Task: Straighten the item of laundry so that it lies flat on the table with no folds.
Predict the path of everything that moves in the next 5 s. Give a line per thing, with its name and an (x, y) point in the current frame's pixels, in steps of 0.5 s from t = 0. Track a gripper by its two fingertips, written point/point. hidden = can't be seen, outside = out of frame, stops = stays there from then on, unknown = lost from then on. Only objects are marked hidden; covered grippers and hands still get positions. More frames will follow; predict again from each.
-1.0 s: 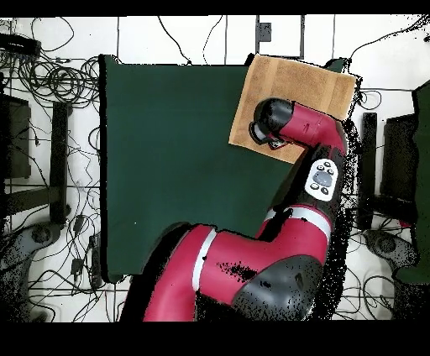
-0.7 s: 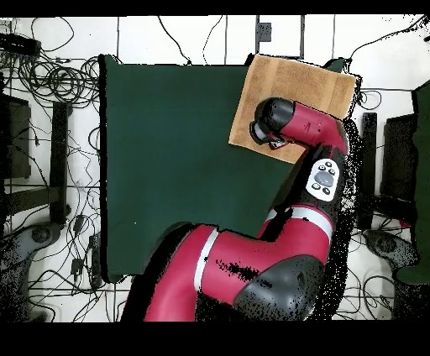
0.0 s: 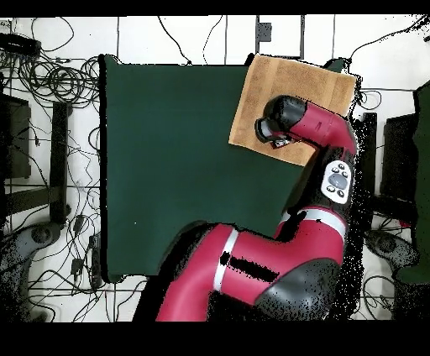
orange towel: (292, 111) (292, 111) (292, 111) (288, 111) (283, 114) (278, 116) (273, 120) stops
gripper: (276, 138)/(276, 138) (275, 138)/(275, 138) (275, 138)/(275, 138) (271, 137)/(271, 137) (263, 137)/(263, 137) (254, 138)/(254, 138) (244, 144)/(244, 144) (230, 153)/(230, 153) (216, 162)/(216, 162) (207, 170)/(207, 170) (207, 153)/(207, 153)

